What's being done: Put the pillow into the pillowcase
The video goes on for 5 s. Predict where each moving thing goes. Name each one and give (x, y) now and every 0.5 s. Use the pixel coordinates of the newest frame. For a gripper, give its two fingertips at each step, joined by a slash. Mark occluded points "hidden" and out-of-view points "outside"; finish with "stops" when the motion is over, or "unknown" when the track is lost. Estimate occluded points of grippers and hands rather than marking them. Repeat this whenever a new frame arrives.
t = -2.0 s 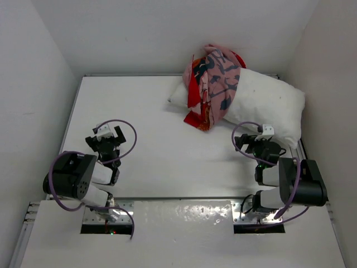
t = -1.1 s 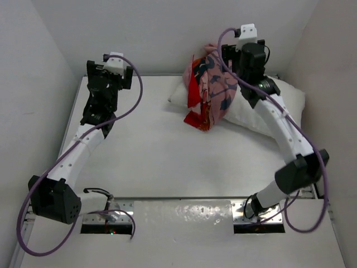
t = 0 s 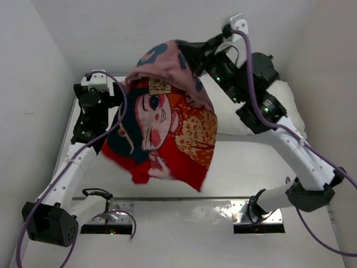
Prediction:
red and pink patterned pillowcase: (165, 120) (172, 151) (172, 153) (174, 149) (176, 145) (166, 142) (161, 110) (146, 95) (142, 86) (153, 81) (145, 63)
robot's left gripper: (88, 90)/(112, 88) (91, 89)/(115, 90) (169, 126)/(173, 145) (190, 159)/(189, 177) (185, 134)/(185, 134) (141, 119)/(141, 119) (66, 43)/(66, 43) (54, 36)/(54, 36) (41, 25)/(41, 25) (66, 30)/(66, 30) (37, 0)/(37, 0)
robot's right gripper: (180, 43)/(180, 43) (169, 92)/(186, 95) (222, 92)/(244, 96) (236, 141)/(256, 148) (215, 160)/(232, 162) (186, 162)/(188, 162) (204, 67)/(204, 67) (203, 80)/(203, 80) (208, 35)/(208, 35) (207, 18)/(207, 18) (205, 5)/(205, 5)

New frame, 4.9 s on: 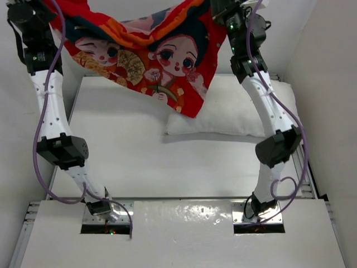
white pillow: (234, 107) (234, 107) (234, 107) (234, 107) (234, 107) (250, 103) (236, 152) (222, 150) (216, 143) stops
red and pink patterned pillowcase: (148, 50) (134, 121) (140, 136) (140, 137) (140, 137) (130, 125) (126, 126) (126, 126) (121, 127) (120, 123) (119, 124)
robot's left gripper: outside (42, 90)/(57, 86) (107, 84)/(110, 85) (173, 120)/(183, 133) (160, 116)/(160, 116) (121, 83)/(121, 83) (136, 88)/(136, 89) (137, 91)/(137, 91) (135, 97)/(136, 97) (130, 98)/(131, 98) (137, 97)/(150, 109)
robot's right gripper: outside (160, 130)/(167, 123) (195, 107)/(206, 104) (225, 103)/(243, 110) (232, 112)/(234, 112) (247, 84)/(247, 84) (233, 84)/(254, 83) (166, 99)/(181, 95) (140, 115)/(153, 114) (166, 90)/(166, 90) (158, 88)/(158, 88)

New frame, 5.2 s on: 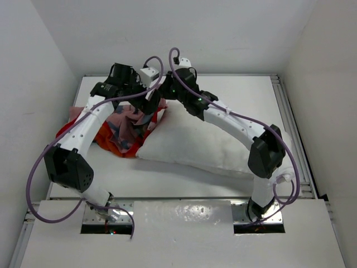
white pillow: (215, 142) (215, 142) (215, 142) (217, 146) (228, 138) (207, 148) (205, 150) (217, 142) stops
robot's left gripper: (143, 98)/(156, 109) (152, 101)/(152, 101) (138, 88)/(138, 88) (139, 91)/(139, 91) (150, 87)/(150, 87) (153, 87)/(153, 87) (152, 93)/(152, 93) (153, 110)/(155, 112) (140, 93)/(141, 93) (138, 132)/(144, 135) (131, 139)/(142, 144)
robot's right gripper: (160, 87)/(160, 87) (166, 86)/(166, 86) (183, 96)/(200, 93) (196, 119)/(197, 119) (208, 103)/(208, 103) (174, 123)/(174, 123) (181, 117)/(181, 117) (199, 105)/(200, 106) (211, 94)/(212, 94) (171, 136)/(187, 123) (168, 144)/(183, 130)

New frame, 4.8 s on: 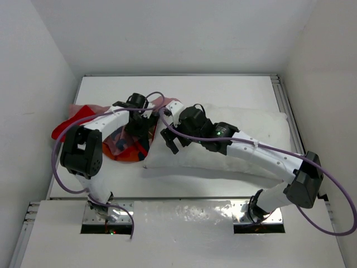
white pillow: (219, 140) (219, 140) (219, 140) (221, 136) (222, 135) (219, 136) (217, 136) (213, 138) (209, 145) (214, 142) (214, 140)
robot's left gripper: (135, 135)/(143, 138) (130, 136)/(143, 141) (141, 133)/(141, 133) (141, 131)/(141, 131) (149, 148)/(152, 156) (138, 120)/(148, 129) (151, 101)/(161, 107) (163, 108)/(163, 108) (173, 100)/(173, 100) (175, 119)/(175, 119) (166, 105)/(177, 118)
robot's right gripper: (168, 142)/(183, 128) (169, 152)/(183, 136) (172, 157)/(183, 142) (177, 127)/(177, 127) (175, 127)/(175, 127) (166, 132)/(180, 130) (182, 84)/(199, 87) (181, 107)/(184, 107) (173, 116)/(173, 116) (187, 103)/(187, 103) (191, 94)/(206, 97)

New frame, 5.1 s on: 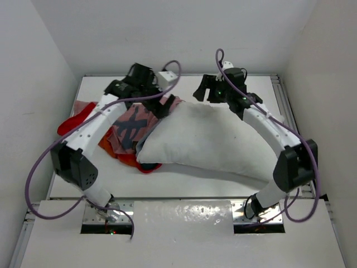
white pillow: (214, 140) (214, 140) (216, 140) (226, 136) (231, 134) (228, 132) (224, 130) (207, 145) (204, 152) (203, 158) (203, 159)
red and pink patterned pillowcase: (120, 131) (120, 131) (120, 130) (129, 122) (134, 121) (134, 122) (134, 121) (137, 110) (137, 112) (136, 115) (136, 116)
robot's left gripper: (154, 100)/(167, 113) (129, 134)/(142, 144) (143, 142)/(143, 142) (156, 125)/(156, 125) (168, 130)/(173, 141) (172, 86)/(184, 99) (181, 100)/(181, 100) (188, 91)/(188, 91) (180, 99)/(184, 103) (180, 93)/(187, 101) (185, 99)/(186, 100)
robot's right gripper: (195, 94)/(208, 95) (168, 138)/(183, 123) (173, 149)/(179, 141) (181, 114)/(181, 114) (176, 116)/(189, 119) (208, 86)/(227, 90) (199, 108)/(203, 108) (194, 108)/(194, 108) (194, 116)/(194, 116) (192, 119)/(192, 119) (192, 121)/(192, 121)

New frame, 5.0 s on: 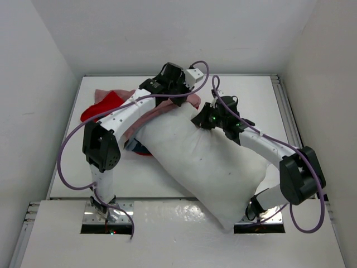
white pillow: (203, 159) (203, 160) (202, 158) (201, 153) (203, 153) (205, 152) (206, 151) (206, 149) (206, 148) (207, 149) (204, 143)
robot's left gripper: (185, 99)/(186, 100) (183, 98)/(187, 103) (180, 103)/(180, 103) (184, 99)/(184, 99) (180, 96)/(182, 98) (175, 103)/(176, 104) (183, 105)/(183, 105) (177, 111)/(184, 123) (127, 125)/(133, 129) (125, 137)/(138, 145) (140, 128)/(140, 128)
robot's right gripper: (192, 121)/(192, 121) (191, 121)/(191, 121) (189, 122)/(189, 122) (194, 109)/(194, 109) (197, 114)/(197, 114) (196, 115)/(196, 115) (196, 110)/(196, 110) (196, 101)/(209, 110) (188, 115)/(202, 110) (173, 145)/(188, 132) (178, 125)/(178, 125)

